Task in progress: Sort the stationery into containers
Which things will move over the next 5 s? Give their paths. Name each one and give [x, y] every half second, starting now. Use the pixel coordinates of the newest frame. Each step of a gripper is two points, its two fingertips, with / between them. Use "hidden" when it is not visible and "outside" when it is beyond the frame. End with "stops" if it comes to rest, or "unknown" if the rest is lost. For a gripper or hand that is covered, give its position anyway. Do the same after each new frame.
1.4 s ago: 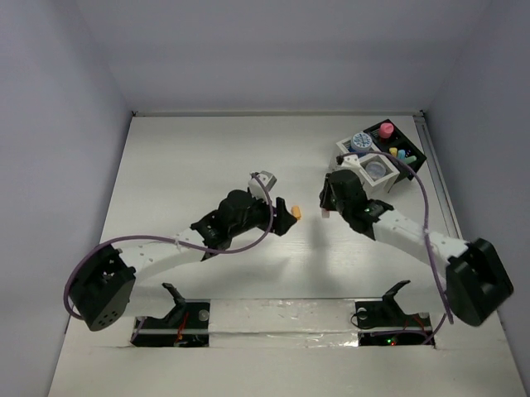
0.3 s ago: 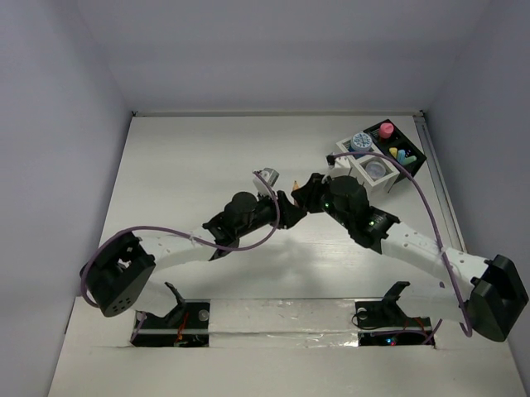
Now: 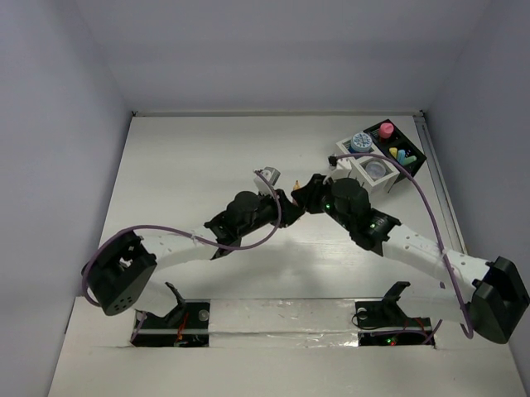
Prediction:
peach highlighter body: [296, 195] [281, 195] [265, 194] [252, 194] [254, 194] [265, 199] [275, 194] [278, 190] [280, 188] stops
yellow-orange highlighter cap: hidden hidden hidden [296, 213] [296, 213] [291, 170] [282, 165] [278, 167] stops
robot's left gripper: [301, 208]/[304, 209] [286, 204]/[289, 205] [255, 202]/[258, 202] [253, 204]/[256, 205] [254, 205]/[257, 206] [269, 210]/[272, 211] [280, 205]/[283, 206] [281, 198]/[284, 199] stops
robot's right gripper: [291, 193]/[296, 193] [294, 196]/[311, 194] [292, 205]/[311, 201] [292, 210]/[306, 206] [292, 208]/[298, 207] [289, 157]/[295, 156] [279, 153]/[284, 153] [273, 157]/[278, 157] stops

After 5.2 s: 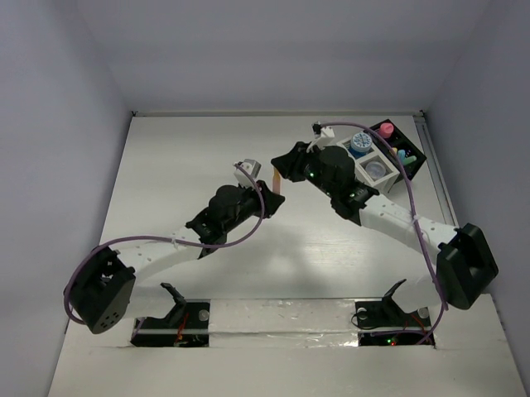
peach highlighter body: [277, 184] [278, 183] [280, 183] [281, 187] [281, 193] [280, 193] [278, 192] [289, 182] [300, 173] [381, 157] hidden
yellow-orange highlighter cap: [277, 171] [278, 171] [279, 171] [281, 175] [283, 182] [282, 182] [280, 181] [290, 170] [301, 159] hidden hidden
robot's left gripper: [281, 195]/[283, 196] [285, 191]/[288, 191] [284, 191]/[287, 192] [284, 194]/[286, 195] [283, 202]/[286, 204] [280, 201]/[283, 203] [278, 201]/[281, 203] [281, 193]/[288, 196] [253, 208]/[270, 216] [241, 213]/[261, 221] [239, 211]/[260, 219]
robot's right gripper: [273, 159]/[279, 158] [274, 159]/[279, 159] [275, 162]/[279, 161] [276, 166]/[281, 165] [280, 177]/[285, 176] [277, 177]/[282, 176] [276, 178]/[279, 177] [275, 176]/[279, 175] [296, 150]/[302, 151] [416, 122]/[422, 127] [431, 121]/[438, 124]

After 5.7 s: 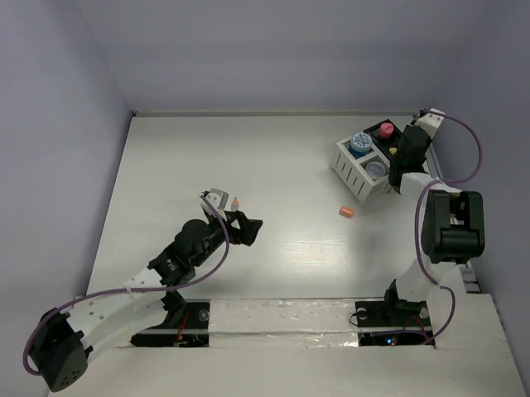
grey highlighter with orange tip: [234, 212] [234, 212] [234, 212] hidden hidden hidden hidden hidden [263, 208] [261, 203] [260, 198]
robot's left gripper: [239, 212]/[260, 220] [235, 213]/[257, 219] [231, 209]/[254, 212] [221, 219]/[235, 217] [230, 212]/[242, 211] [233, 215]/[238, 214] [248, 211]/[254, 211] [260, 216]/[265, 216] [258, 215]/[263, 216] [255, 207]/[268, 208] [258, 208]/[268, 210]
robot's right gripper: [421, 135]/[428, 138] [413, 123]/[434, 137] [342, 169]/[348, 170] [321, 196]/[332, 195] [314, 205]/[324, 203] [291, 213]/[302, 211] [264, 205]/[275, 205] [259, 200]/[262, 200] [260, 202]/[260, 202] [260, 192]/[261, 192] [257, 192]/[258, 192]

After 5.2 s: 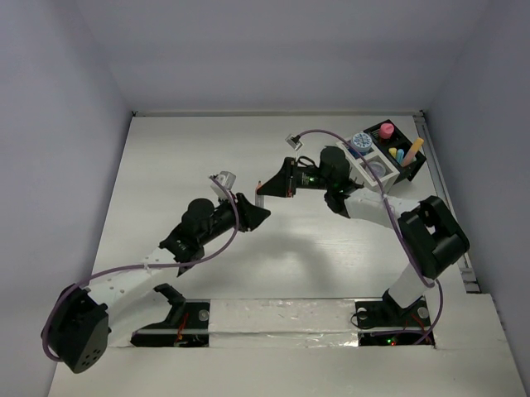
robot's left gripper: [263, 209]/[268, 210] [261, 209]/[264, 210] [253, 206]/[256, 207] [255, 207]/[258, 207] [258, 206]/[260, 207] [258, 205]/[261, 206] [263, 208]/[266, 209] [264, 209]/[266, 210] [258, 207]/[261, 208] stops
robot's right gripper: [257, 192]/[257, 191] [256, 192]/[257, 190] [280, 188]/[291, 184] [293, 196]/[306, 191] [261, 204]/[273, 194] [240, 199]/[255, 191] [243, 194]/[252, 190] [237, 200]/[256, 190] [308, 173]/[324, 171] [336, 206]/[354, 198] [340, 209]/[352, 200]

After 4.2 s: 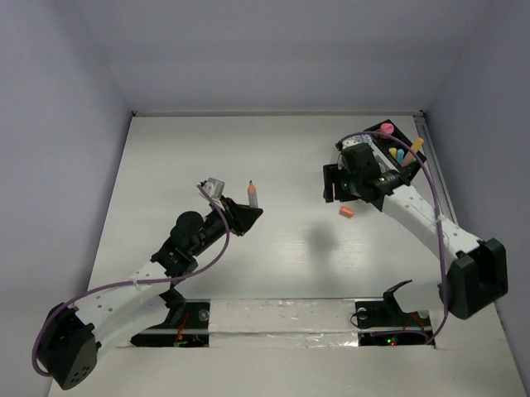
grey highlighter with orange tip: [253, 196] [251, 197] [250, 197] [250, 197] [250, 197] [251, 199] [247, 198] [244, 197] [242, 198] [242, 200] [242, 206]
orange highlighter cap: [346, 213] [346, 213] [347, 213] [345, 212] [322, 198] [267, 161] [241, 171] [242, 175] [241, 181] [240, 187] [241, 195]
robot's left gripper: [258, 207]/[261, 208] [256, 208]/[259, 209] [256, 208]/[259, 209] [256, 208]/[258, 209] [256, 208]/[259, 209] [255, 210]/[258, 211] [250, 207]/[253, 208] [248, 207]/[250, 207] [246, 206]/[249, 207] [245, 207]/[248, 208] [245, 215]/[248, 216]
robot's right gripper: [325, 194]/[343, 192] [340, 209]/[356, 199] [340, 210]/[350, 203] [343, 212]/[347, 209] [311, 195]/[316, 192] [261, 151]/[266, 151] [239, 161]/[244, 160] [240, 164]/[245, 163] [238, 170]/[244, 169] [234, 179]/[239, 177] [236, 188]/[241, 187]

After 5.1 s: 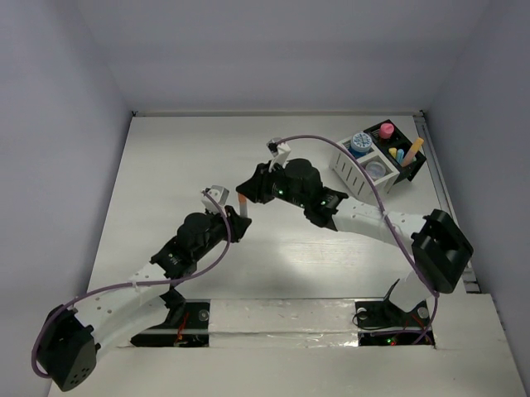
grey highlighter with orange tip: [243, 208] [252, 208] hidden hidden hidden hidden [321, 158] [399, 145] hidden hidden hidden
orange highlighter cap: [242, 196] [250, 197] hidden hidden hidden hidden [326, 145] hidden hidden hidden hidden
robot's left gripper: [246, 216]/[249, 217] [253, 217]/[256, 218] [254, 214]/[257, 215] [255, 211]/[258, 212] [246, 214]/[249, 216] [249, 202]/[255, 204] [240, 199]/[258, 206] [233, 203]/[259, 211] [226, 202]/[251, 211] stops
robot's right gripper: [237, 190]/[242, 188] [243, 190]/[247, 188] [251, 190]/[255, 188] [253, 188]/[257, 187] [246, 196]/[250, 195] [247, 182]/[252, 181] [299, 137]/[304, 138] [423, 115]/[430, 119] [424, 130]/[431, 134] [416, 137]/[422, 140] [407, 150]/[414, 154]

